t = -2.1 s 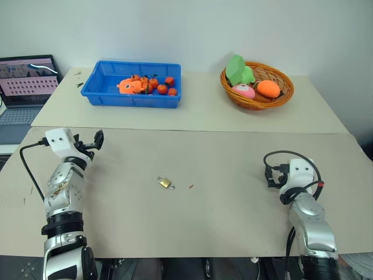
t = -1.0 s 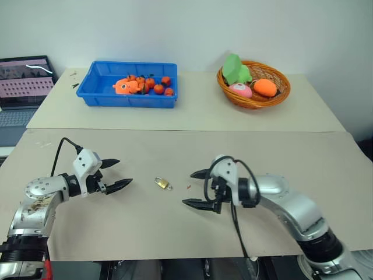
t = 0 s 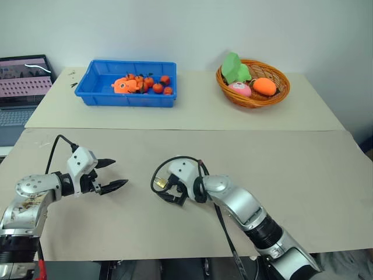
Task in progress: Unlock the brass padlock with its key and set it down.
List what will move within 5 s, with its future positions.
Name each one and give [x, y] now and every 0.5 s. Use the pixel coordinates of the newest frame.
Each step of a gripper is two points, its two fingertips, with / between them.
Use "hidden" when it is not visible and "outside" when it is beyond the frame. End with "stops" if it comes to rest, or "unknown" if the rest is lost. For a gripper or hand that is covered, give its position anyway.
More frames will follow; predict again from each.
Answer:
brass padlock: [160, 182] [159, 182] [147, 184] [135, 188] [132, 195] [128, 202] [129, 202] [130, 201] [133, 199] [143, 185] [153, 166]
small silver key: hidden hidden hidden hidden hidden [139, 199] [140, 199] [141, 198] [143, 197] [153, 184] [164, 165]
left gripper: [116, 161]/[128, 180] [112, 160]/[125, 179] [111, 155]/[124, 175] [110, 151]/[124, 171] [110, 153]/[124, 173] [110, 154]/[124, 176] [121, 169]/[130, 193] [134, 182]/[138, 207] [139, 195]/[140, 203] [148, 181]/[149, 190] [159, 162]/[160, 171]
right gripper: [167, 174]/[155, 192] [164, 179]/[154, 191] [151, 182]/[147, 189] [140, 183]/[138, 191] [145, 181]/[144, 198] [150, 179]/[150, 205] [184, 164]/[176, 185] [210, 150]/[196, 165] [215, 149]/[199, 164] [206, 172]/[197, 194] [194, 152]/[194, 171]

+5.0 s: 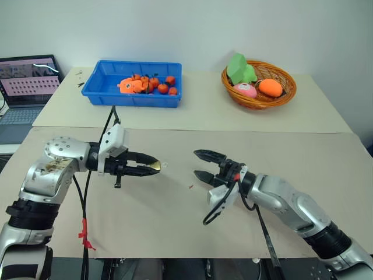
brass padlock: [153, 166] [161, 174] [165, 171] [167, 170] [168, 170] stops
small silver key: [164, 165] [171, 176] [176, 173] [177, 173] hidden hidden hidden [178, 167] [178, 167] hidden hidden
left gripper: [159, 162]/[160, 171] [167, 170]/[167, 180] [172, 167]/[171, 178] [173, 166]/[173, 177] [174, 166]/[173, 176] [174, 164]/[174, 175] stops
right gripper: [194, 152]/[194, 171] [179, 164]/[184, 178] [176, 166]/[182, 180] [175, 166]/[180, 179] [176, 167]/[179, 174] [177, 166]/[178, 170] [176, 164]/[176, 170] [175, 162]/[175, 169] [173, 159]/[174, 171] [171, 161]/[173, 172] [170, 162]/[173, 172]

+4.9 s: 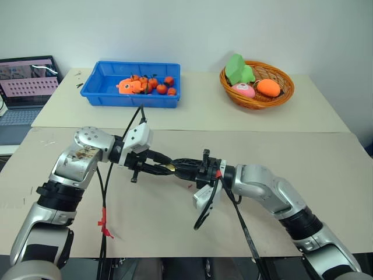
brass padlock: [168, 167] [168, 167] [168, 165] [169, 163] [171, 158] [173, 150] [171, 153] [168, 157] [168, 157] [168, 153] [167, 147]
left gripper: [173, 162]/[174, 173] [174, 162]/[173, 173] [174, 161]/[173, 171] [173, 157]/[172, 171] [168, 146]/[169, 167] [150, 133]/[156, 145] [158, 143]/[160, 146] [164, 146]/[165, 148] [165, 152]/[165, 153] [166, 150]/[166, 152] [166, 146]/[165, 149]
right gripper: [170, 162]/[173, 171] [169, 163]/[172, 173] [168, 164]/[171, 170] [169, 163]/[171, 168] [171, 158]/[172, 163] [174, 151]/[174, 156] [173, 154]/[173, 159] [171, 159]/[171, 164] [170, 158]/[170, 163] [170, 154]/[170, 159] [167, 148]/[167, 153]

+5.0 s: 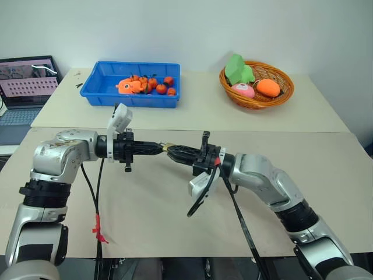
brass padlock: [167, 147] [165, 147] [164, 148] [167, 151] [177, 162] [165, 185] [170, 189] [171, 188] [173, 189] [175, 190] [177, 190]
left gripper: [166, 146]/[165, 149] [166, 146]/[165, 149] [166, 145]/[165, 148] [163, 146]/[162, 148] [154, 152]/[154, 154] [157, 163]/[157, 165] [150, 173]/[150, 176] [139, 184]/[139, 186] [134, 164]/[134, 165] [128, 144]/[129, 145] [117, 132]/[119, 132]
right gripper: [167, 148]/[167, 153] [166, 148]/[165, 154] [164, 149]/[164, 155] [168, 152]/[168, 158] [178, 164]/[178, 168] [166, 185]/[167, 190] [171, 188]/[171, 193] [177, 184]/[176, 189] [210, 169]/[201, 174] [243, 155]/[225, 159] [280, 146]/[256, 149]

